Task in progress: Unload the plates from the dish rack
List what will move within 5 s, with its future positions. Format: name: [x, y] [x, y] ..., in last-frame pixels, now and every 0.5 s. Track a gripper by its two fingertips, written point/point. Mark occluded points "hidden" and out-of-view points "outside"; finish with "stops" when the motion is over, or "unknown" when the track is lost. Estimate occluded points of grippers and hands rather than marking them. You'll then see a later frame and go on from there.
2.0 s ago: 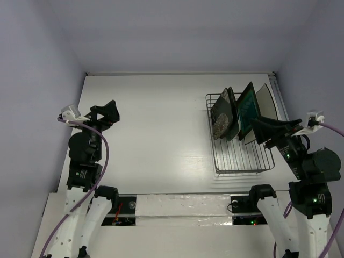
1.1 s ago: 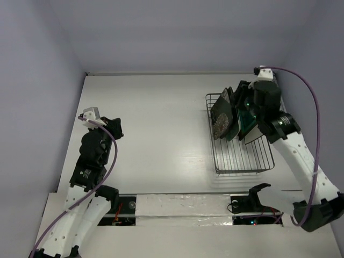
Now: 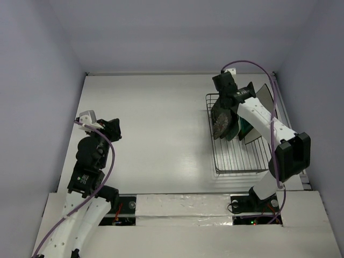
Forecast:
black floral square plate: [221, 113] [220, 110] [194, 91] [136, 106] [130, 112] [131, 114] stops
black floral square plate: [227, 112] [227, 112] [227, 112] [227, 112] [227, 112] [227, 112] [227, 112] [227, 112] [227, 112] [228, 111] [232, 103]
right gripper: [219, 103]/[227, 105] [216, 102]/[222, 103] [203, 86]/[207, 89] [148, 100]/[151, 104] [144, 106]/[147, 110] [148, 105]/[153, 110] [164, 104]/[169, 108] [197, 106]/[203, 108] [223, 107]/[230, 108] [225, 105]/[230, 106] [232, 97]/[236, 99]

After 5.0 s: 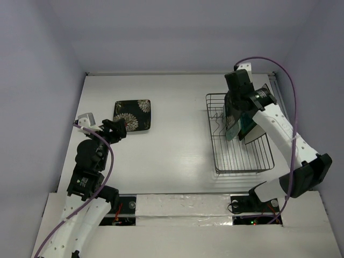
black floral square plate: [233, 105] [199, 94] [143, 104] [134, 112] [132, 115] stops
left gripper: [124, 119]/[126, 135] [124, 119]/[126, 136] [124, 119]/[125, 136] [124, 119]/[125, 136] [123, 119]/[125, 136] [123, 119]/[125, 136] [123, 119]/[125, 136] [123, 119]/[124, 136] [121, 120]/[123, 137] [119, 121]/[121, 140] [119, 122]/[120, 141]
right gripper: [232, 98]/[236, 100] [208, 94]/[212, 98] [157, 105]/[161, 109] [149, 112]/[153, 116] [141, 116]/[149, 120] [143, 117]/[153, 122] [151, 120]/[153, 124] [153, 121]/[154, 125] [163, 118]/[166, 123] [207, 115]/[213, 119] [226, 115]/[233, 117]

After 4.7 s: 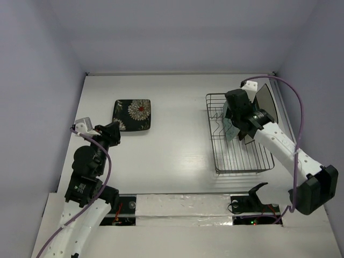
pale green rectangular plate: [232, 118] [232, 117] [233, 117] [227, 102] [186, 126] [170, 143] [170, 149] stops
right gripper: [226, 114]/[233, 117] [226, 115]/[233, 117] [228, 116]/[234, 117] [228, 107]/[232, 110] [192, 131]/[195, 135] [177, 148]/[181, 152] [176, 157]/[179, 161] [174, 157]/[179, 164] [207, 133]/[214, 139] [249, 103]/[258, 106] [249, 103]/[255, 105]

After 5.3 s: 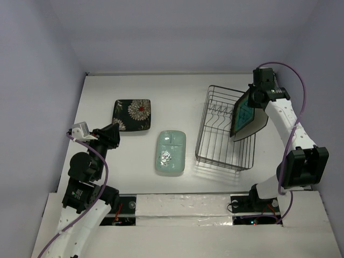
teal square plate with brown rim: [243, 112] [248, 100] [203, 95] [160, 99] [136, 107] [131, 111] [134, 114] stops
right gripper: [248, 102]/[253, 104] [256, 93]/[260, 95] [216, 91]/[222, 95] [173, 97]/[180, 102] [149, 106]/[155, 110] [141, 110]/[148, 113] [141, 111]/[150, 113] [158, 114]/[162, 117] [238, 98]/[247, 105] [253, 106]/[261, 110] [254, 108]/[259, 111]

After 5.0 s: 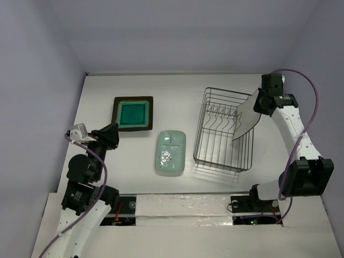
white square plate: [248, 114] [257, 112] [253, 97] [229, 73] [152, 93] [127, 106] [129, 106] [131, 107] [134, 111] [137, 112] [137, 112]
wire dish rack: [225, 130] [232, 131] [235, 131] stops
right gripper: [254, 108]/[259, 111] [259, 104]/[264, 106] [257, 92]/[261, 96] [240, 76]/[243, 83] [163, 92]/[170, 96] [139, 106]/[146, 110] [140, 105]/[147, 109] [142, 108]/[149, 112] [144, 115]/[151, 119] [144, 114]/[152, 117] [150, 114]/[158, 115]

